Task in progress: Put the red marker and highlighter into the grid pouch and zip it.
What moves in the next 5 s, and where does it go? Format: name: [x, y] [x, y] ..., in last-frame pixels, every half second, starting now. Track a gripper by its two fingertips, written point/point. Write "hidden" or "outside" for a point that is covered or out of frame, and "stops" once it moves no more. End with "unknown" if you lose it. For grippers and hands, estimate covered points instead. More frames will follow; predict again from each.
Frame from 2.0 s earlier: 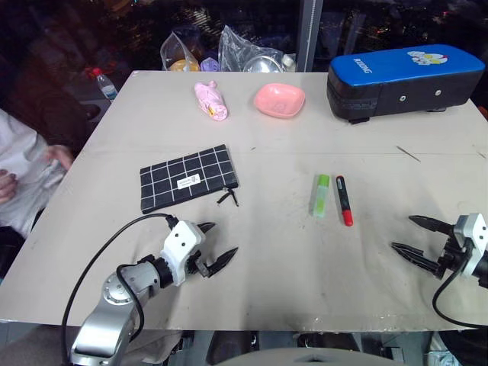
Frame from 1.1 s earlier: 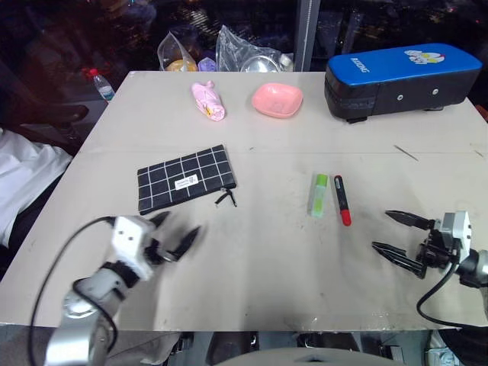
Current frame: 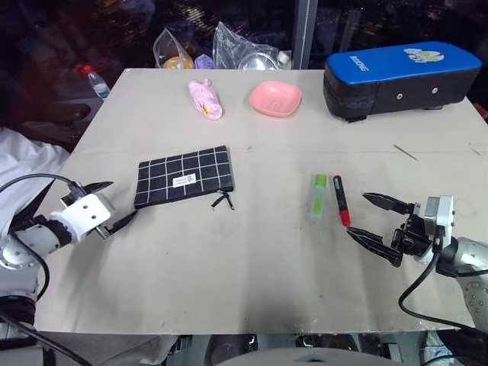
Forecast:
black grid pouch: [185, 177] [185, 176] [188, 175] [202, 175] [213, 169] [224, 163] [226, 162] [226, 164] [233, 157] [254, 155] [271, 165]
left gripper: [114, 182]/[138, 210] [78, 181]/[114, 201] [115, 165]/[142, 191] [158, 170]/[179, 200] [185, 163]/[202, 190] [211, 156]/[225, 181] [219, 152]/[230, 175] [225, 162]/[227, 169] [232, 167]/[234, 169] [247, 169]/[250, 171] [265, 180]/[267, 182]
right gripper: [362, 194]/[346, 229] [363, 191]/[347, 226] [365, 193]/[349, 227] [371, 191]/[354, 224] [375, 188]/[355, 219] [378, 185]/[356, 214] [380, 184]/[356, 213] [379, 182]/[356, 212] [371, 176]/[347, 204] [351, 162]/[327, 187] [326, 153]/[304, 171]

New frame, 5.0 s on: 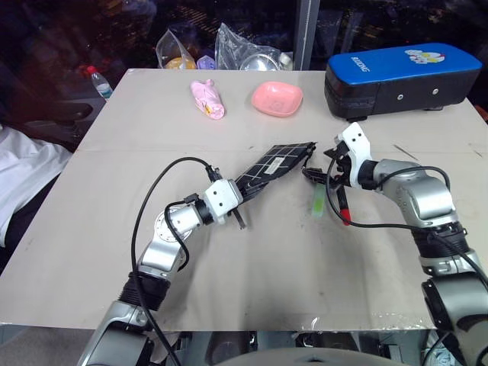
black grid pouch: [272, 165] [272, 167] [272, 167] [273, 162] [275, 156] [277, 153] [276, 154] [279, 156] [282, 155] stops
left gripper: [266, 181]/[268, 183] [267, 184]/[269, 186] [268, 184]/[270, 187] [265, 172]/[267, 175] [262, 158]/[264, 161] [266, 157]/[268, 160] [271, 163]/[273, 165] [272, 165]/[274, 167] [274, 167]/[276, 169] stops
right gripper: [324, 153]/[302, 170] [314, 152]/[300, 164] [308, 156]/[303, 161] [302, 159]/[300, 162] [296, 160]/[294, 162] [284, 159]/[282, 162] [277, 159]/[275, 163] [275, 164]/[271, 184] [304, 146]/[294, 175] [313, 147]/[311, 150] [301, 149]/[300, 152]

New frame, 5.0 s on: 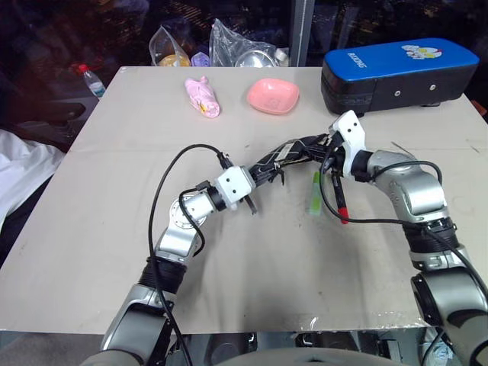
black grid pouch: [287, 154] [265, 158] [274, 148] [284, 139] [280, 151] [284, 150] [284, 149] [283, 150] [280, 151] [284, 155] [294, 160]
black marker with red cap: [342, 200] [342, 200] [342, 200] [342, 200] [342, 200] [342, 200] [340, 199] [347, 188] [345, 166] [314, 154] [298, 162]
green highlighter: [319, 195] [319, 195] [319, 195] [319, 195] [319, 195] [319, 195] [319, 195] [314, 194] [306, 192] stops
left gripper: [277, 165]/[279, 168] [276, 163]/[278, 165] [274, 161]/[276, 163] [273, 158]/[274, 161] [274, 157]/[275, 160] [273, 156]/[274, 159] [272, 156]/[273, 159] [273, 160]/[274, 163] [274, 168]/[276, 171] [276, 174]/[277, 177] [276, 170]/[277, 174]
right gripper: [303, 148]/[302, 151] [271, 162]/[270, 165] [273, 151]/[271, 155] [274, 140]/[272, 144] [273, 152]/[272, 157] [294, 137]/[281, 165] [343, 186]/[321, 199] [357, 194]/[344, 200] [357, 169]/[353, 176] [329, 146]/[328, 157] [313, 145]/[314, 162]

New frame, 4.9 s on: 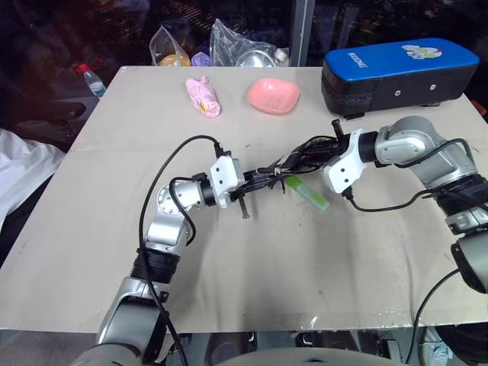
black grid pouch: [294, 161] [294, 159] [286, 151] [278, 144] [289, 154] [300, 160] [310, 166] [319, 167] [319, 156] [317, 149] [318, 149]
black marker with red cap: [300, 162] [287, 164] hidden hidden hidden hidden hidden [313, 171] hidden hidden hidden
green highlighter: [307, 193] [307, 193] [308, 193] [308, 193] [338, 153] [336, 153] [315, 169] [307, 175] hidden hidden hidden
left gripper: [277, 172]/[278, 176] [275, 159]/[276, 163] [267, 150]/[268, 154] [258, 140]/[261, 144] [274, 161]/[275, 164] [286, 169]/[287, 173] [296, 174]/[297, 178] [303, 174]/[304, 177] [300, 156]/[302, 159] [297, 150]/[299, 153] [298, 150]/[300, 153]
right gripper: [313, 152]/[313, 162] [315, 118]/[314, 162] [319, 158]/[313, 185] [324, 197]/[312, 208] [356, 151]/[349, 167] [353, 145]/[349, 163] [330, 154]/[328, 174] [343, 125]/[330, 165] [334, 136]/[304, 163] [318, 139]/[296, 155] [308, 140]/[298, 146]

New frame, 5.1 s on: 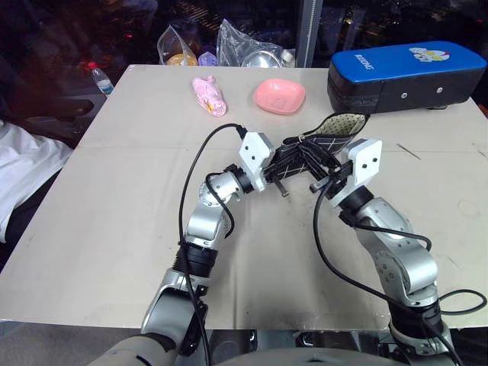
black grid pouch: [319, 149] [318, 149] [316, 150] [315, 151] [314, 155] [314, 161] [309, 160] [306, 156] [304, 154] [305, 156] [312, 162]
left gripper: [298, 150]/[300, 153] [298, 150]/[301, 153] [299, 150]/[301, 153] [298, 150]/[300, 153] [297, 152]/[299, 155] [296, 154]/[298, 157] [290, 153]/[292, 156] [286, 145]/[288, 148] [285, 145]/[287, 148] [287, 151]/[288, 154] [294, 167]/[295, 171]
right gripper: [306, 140]/[299, 144] [315, 134]/[311, 137] [330, 125]/[326, 127] [338, 121]/[334, 122] [355, 116]/[350, 117] [381, 114]/[377, 116] [401, 116]/[397, 119] [388, 119]/[380, 120] [365, 127]/[345, 124] [368, 129]/[345, 137] [367, 140]/[346, 156]

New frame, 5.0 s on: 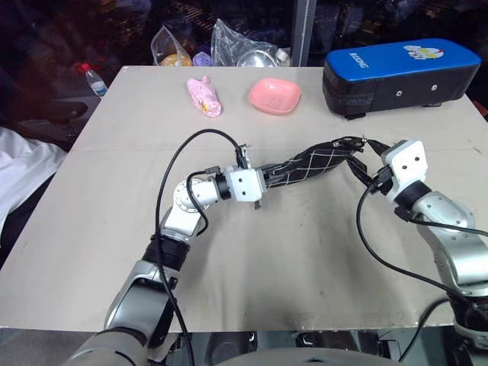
left gripper: [294, 167]/[295, 171] [296, 175]/[297, 178] stops
right gripper: [367, 140]/[346, 156] [369, 142]/[350, 157] [354, 149]/[343, 160] [343, 158]/[340, 162] [345, 157]/[342, 161] [349, 149]/[347, 153] [352, 144]/[349, 148] [350, 154]/[347, 158] [347, 165]/[345, 169] [355, 156]/[332, 170] [337, 155]/[319, 170]

